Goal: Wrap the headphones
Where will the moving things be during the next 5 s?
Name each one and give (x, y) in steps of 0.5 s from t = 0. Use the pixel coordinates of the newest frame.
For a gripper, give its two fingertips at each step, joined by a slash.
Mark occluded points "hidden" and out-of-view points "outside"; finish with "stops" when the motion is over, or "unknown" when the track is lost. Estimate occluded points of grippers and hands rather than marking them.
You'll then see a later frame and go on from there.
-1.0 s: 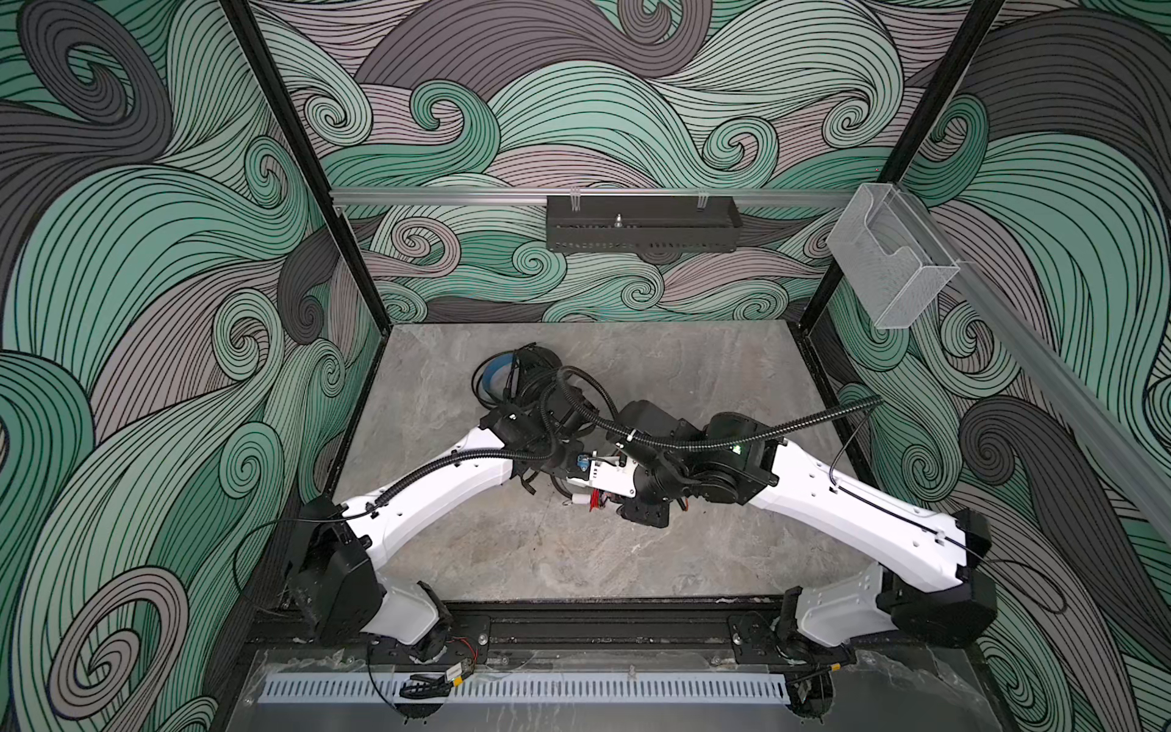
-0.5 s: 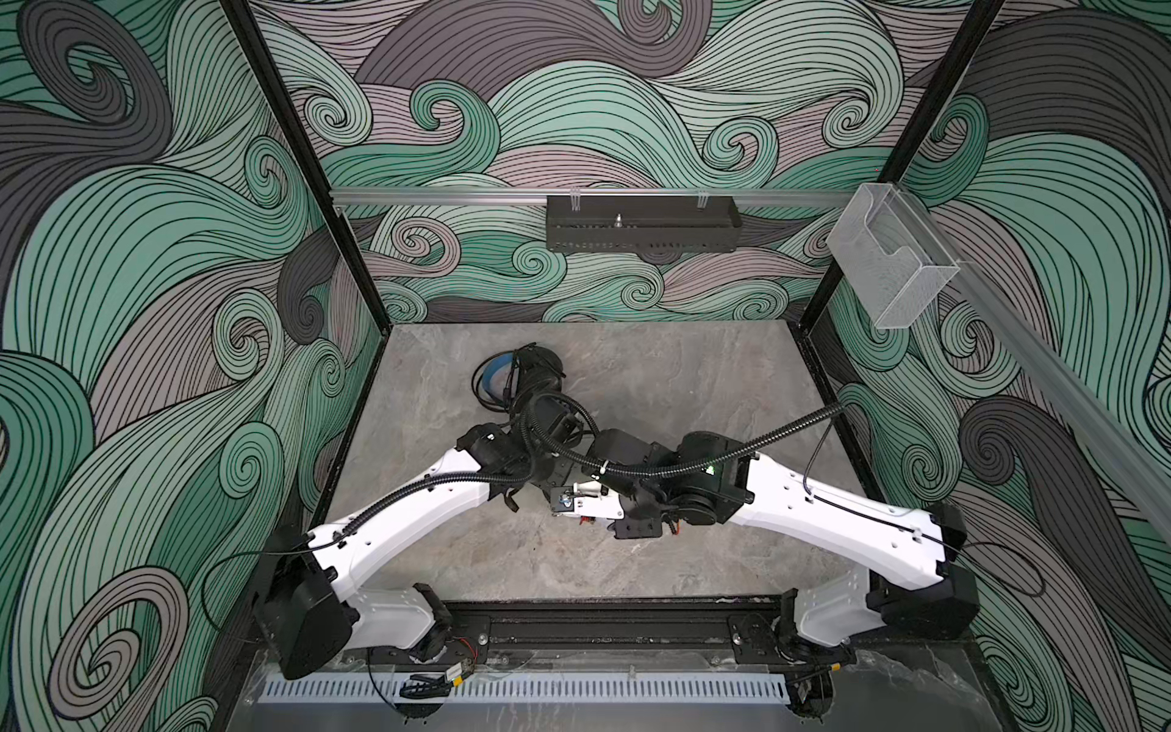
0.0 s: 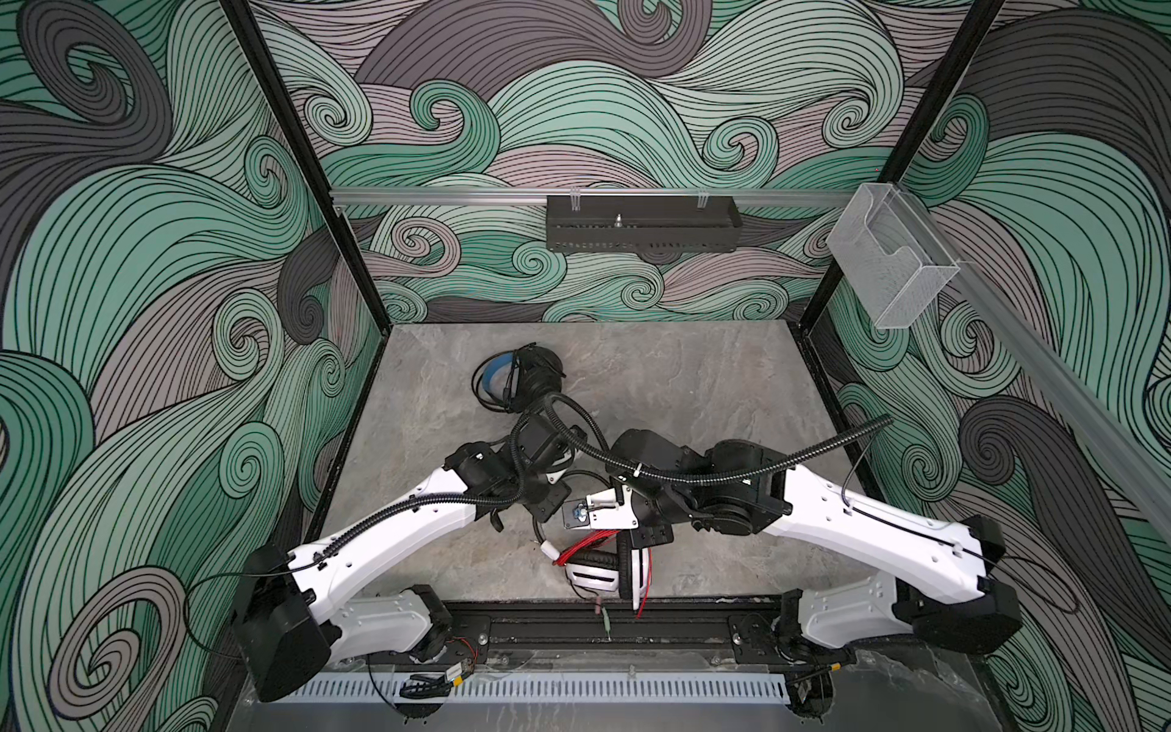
white headphones with red cable: (597, 542) (609, 533) (626, 492) (626, 443) (626, 413) (626, 399) stops
robot's left gripper: (554, 490)/(555, 491) (557, 488)/(558, 489) (565, 467)/(566, 468) (573, 424)/(574, 424) (577, 418)/(578, 418) (571, 397)/(583, 396) (567, 377)/(594, 378) (500, 442)/(547, 449) (423, 465)/(472, 461) (405, 444)/(450, 432) (414, 434)/(457, 424)
robot's right gripper: (608, 515)/(607, 509) (632, 500)/(640, 470) (663, 475)/(688, 440) (681, 469)/(711, 435) (694, 475)/(725, 441) (685, 469)/(716, 437) (682, 457)/(725, 421) (722, 444)/(778, 438) (752, 440)/(803, 447) (728, 428)/(773, 430) (725, 419)/(768, 420)

